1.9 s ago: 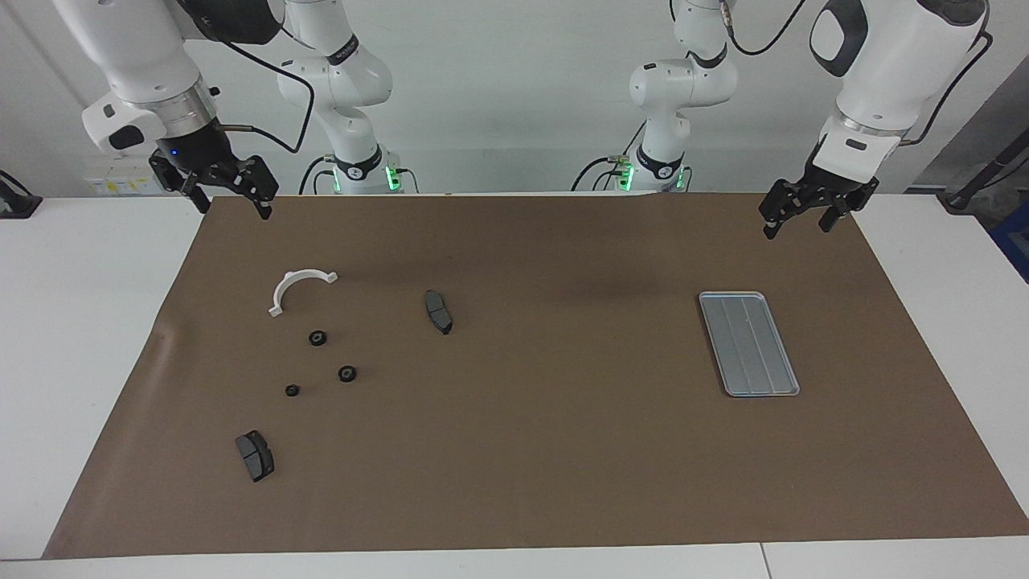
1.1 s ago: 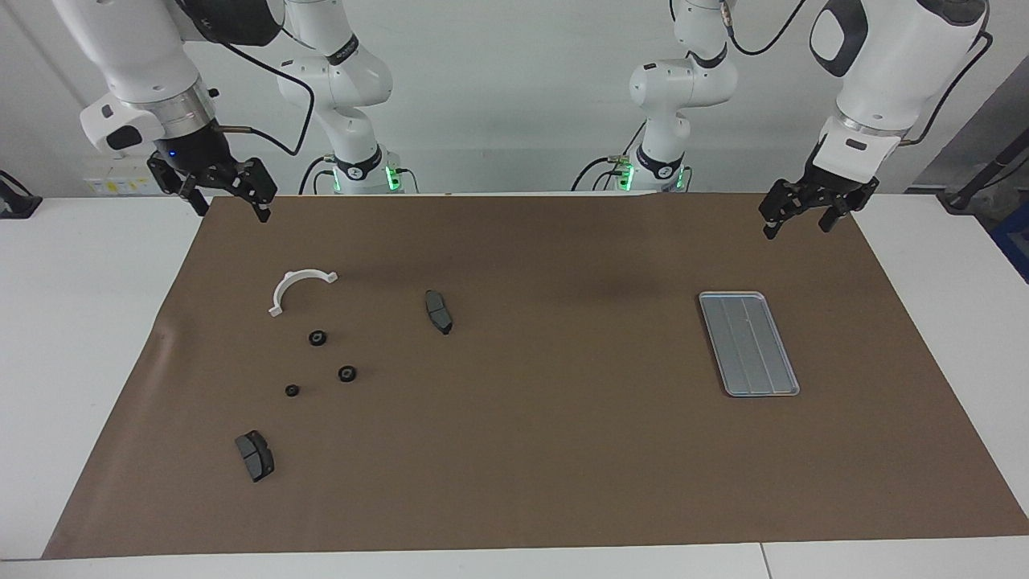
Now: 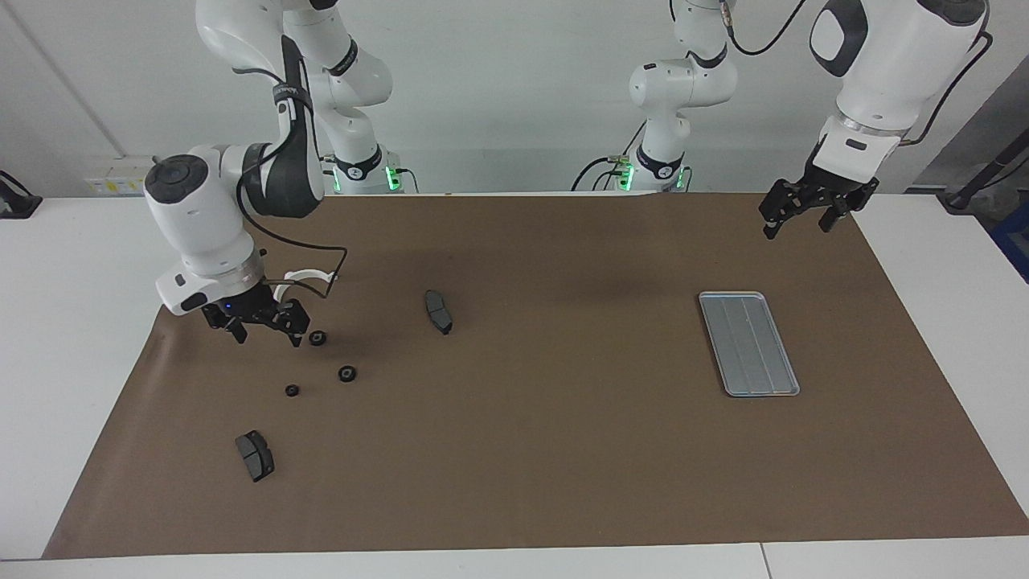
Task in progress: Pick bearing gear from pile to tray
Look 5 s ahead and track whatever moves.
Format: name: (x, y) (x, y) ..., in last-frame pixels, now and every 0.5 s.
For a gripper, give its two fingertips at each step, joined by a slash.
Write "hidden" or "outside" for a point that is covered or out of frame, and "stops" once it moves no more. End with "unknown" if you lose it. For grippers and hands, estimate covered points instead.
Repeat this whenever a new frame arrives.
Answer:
small black bearing gear: (291, 389) (291, 389) (291, 389) (291, 389) (291, 389) (291, 389) (299, 387) (376, 364) (477, 337) (530, 334) (539, 339)
robot's right gripper: (244, 341)/(295, 344) (261, 386)/(308, 388) (272, 391)/(311, 393) (272, 385)/(304, 386) (276, 387)/(302, 388) (284, 387)/(296, 388) (282, 385)/(294, 386) (365, 360)/(377, 361) (478, 330)/(489, 333) (528, 330)/(538, 334) (534, 332)/(559, 340)

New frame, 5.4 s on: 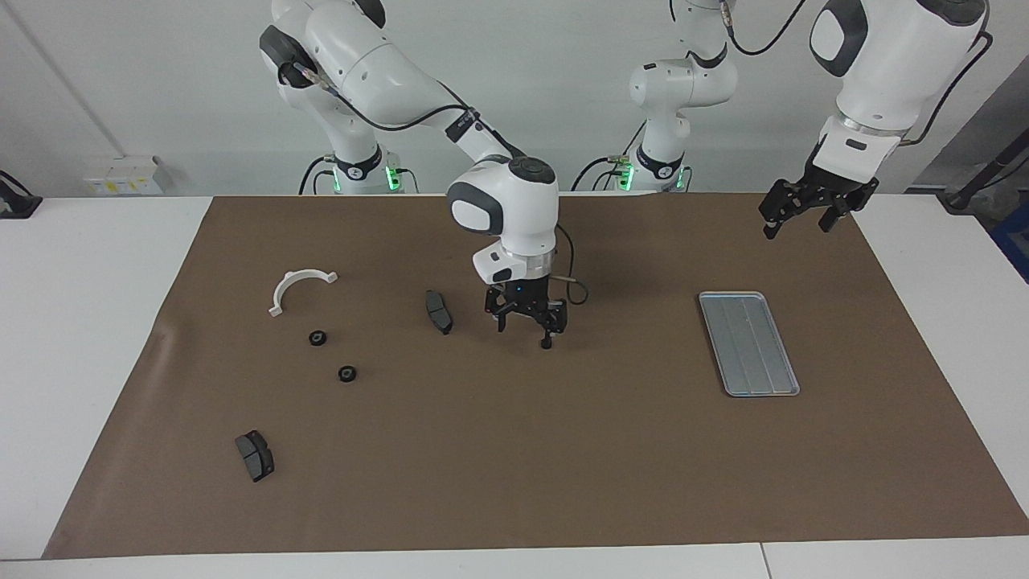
small black bearing gear: (545, 343) (545, 343) (545, 343) (545, 343) (545, 343) (545, 343) (545, 343) (545, 343) (573, 352) (661, 362) (731, 352)
black bearing gear: (347, 373) (347, 373) (347, 373) (347, 373) (347, 373) (347, 373) (346, 374) (345, 375) (353, 366) (402, 342) (484, 326)
robot's left gripper: (773, 234)/(824, 226) (770, 234)/(822, 227) (726, 245)/(779, 244) (618, 296)/(668, 300) (553, 349)/(599, 349) (533, 352)/(576, 353) (529, 340)/(560, 341) (540, 342)/(552, 342) (545, 344)/(556, 344) (669, 365)/(681, 364) (730, 346)/(742, 347)
robot's right gripper: (501, 332)/(544, 344) (402, 353)/(451, 358) (329, 383)/(376, 369) (318, 387)/(361, 366) (325, 385)/(367, 365) (324, 379)/(360, 365) (328, 377)/(356, 366) (336, 373)/(350, 368) (335, 365)/(350, 361) (400, 337)/(416, 337) (487, 317)/(502, 319)

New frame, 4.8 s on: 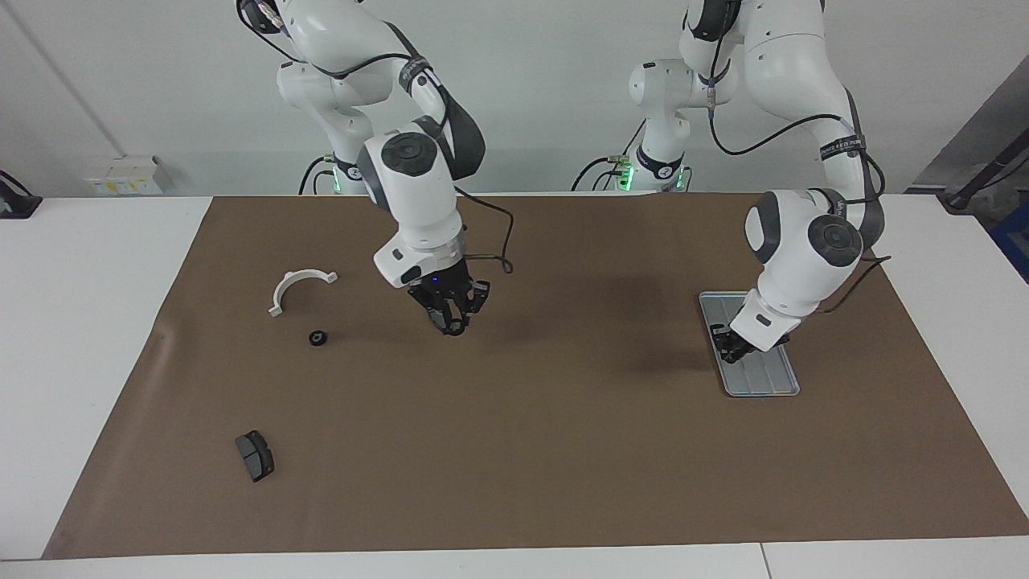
black bearing gear: (455, 326) (523, 326) (532, 335) (532, 336) (532, 336) (532, 336) (532, 336) (533, 337) (535, 338) (622, 361) (724, 346)
robot's left gripper: (726, 355)/(738, 355) (730, 343)/(742, 344) (722, 343)/(766, 346) (665, 350)/(709, 348) (574, 348)/(614, 348) (526, 345)/(562, 348) (519, 339)/(551, 342) (520, 338)/(544, 341) (525, 339)/(540, 341) (609, 366)/(625, 365) (728, 345)/(745, 346)
robot's right gripper: (453, 321)/(468, 322) (518, 322)/(531, 326) (529, 330)/(542, 333) (510, 330)/(544, 338) (426, 330)/(474, 340) (324, 348)/(376, 343) (290, 358)/(335, 339) (300, 346)/(342, 328) (302, 342)/(341, 324) (304, 342)/(329, 331) (305, 343)/(327, 334)

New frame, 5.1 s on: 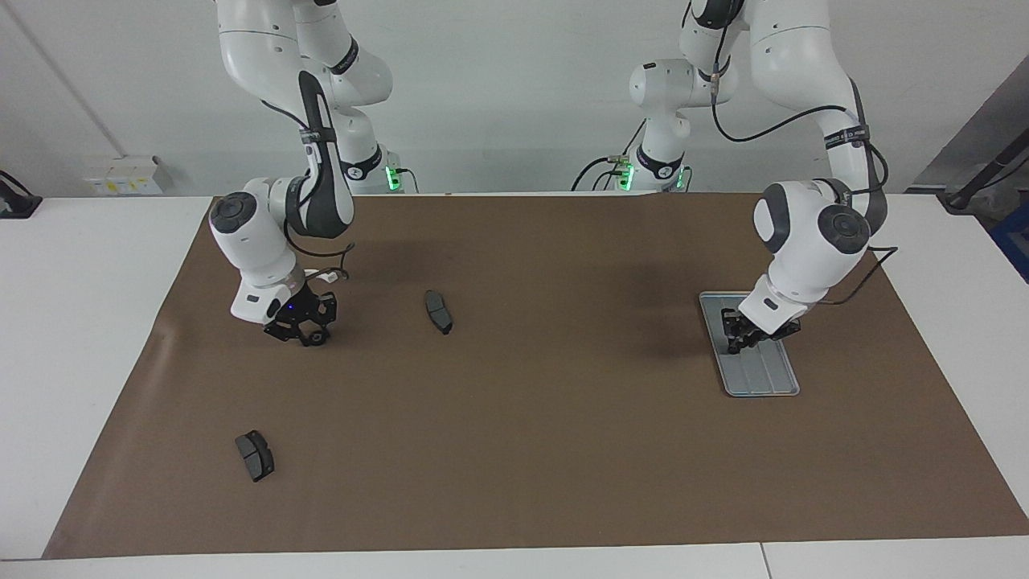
black bearing gear: (317, 338) (318, 336) (358, 325) (452, 313) (508, 316) (523, 323) stops
robot's left gripper: (734, 341)/(750, 343) (737, 325)/(763, 330) (718, 330)/(764, 336) (656, 332)/(701, 332) (646, 337)/(690, 333) (636, 347)/(679, 342) (573, 351)/(618, 347) (519, 348)/(563, 348) (507, 333)/(546, 334) (509, 327)/(542, 329) (518, 328)/(534, 329)
robot's right gripper: (306, 343)/(326, 335) (308, 343)/(324, 337) (340, 328)/(357, 325) (445, 312)/(462, 313) (507, 316)/(522, 318) (513, 324)/(532, 327) (479, 319)/(522, 326) (379, 323)/(428, 329) (298, 313)/(350, 319) (213, 255)/(267, 262) (184, 220)/(241, 227)

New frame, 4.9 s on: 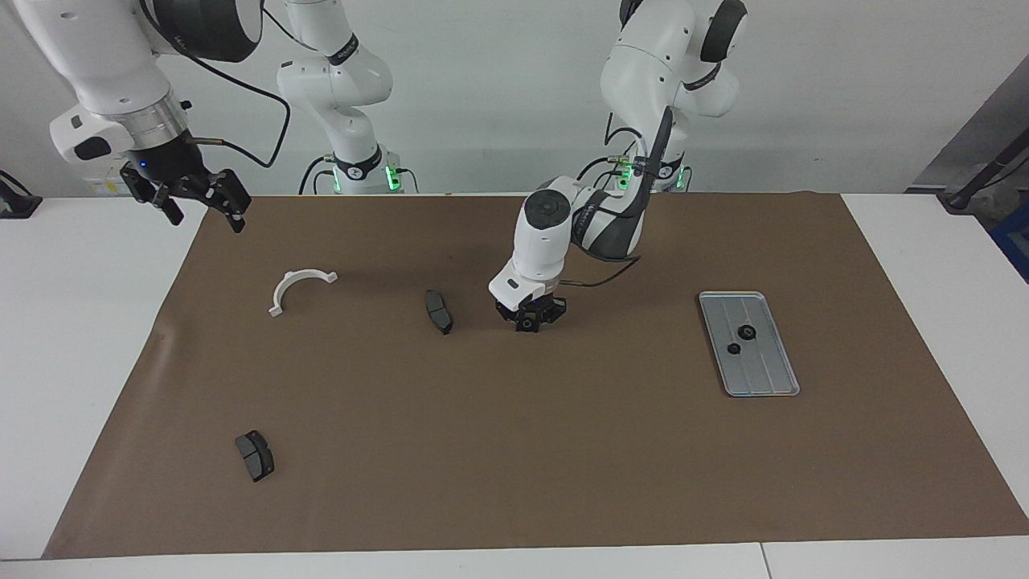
black bearing gear: (526, 325) (527, 325) (563, 333) (731, 363) (762, 360) stops
robot's left gripper: (518, 328)/(534, 329) (519, 328)/(534, 329) (614, 363)/(630, 362) (731, 363)/(747, 364) (758, 362)/(775, 363) (752, 357)/(792, 360) (784, 279)/(836, 284) (786, 197)/(842, 203) (727, 199)/(783, 206) (756, 206)/(811, 209) (769, 207)/(824, 209)
robot's right gripper: (180, 221)/(238, 228) (190, 215)/(247, 221) (194, 212)/(251, 217) stops

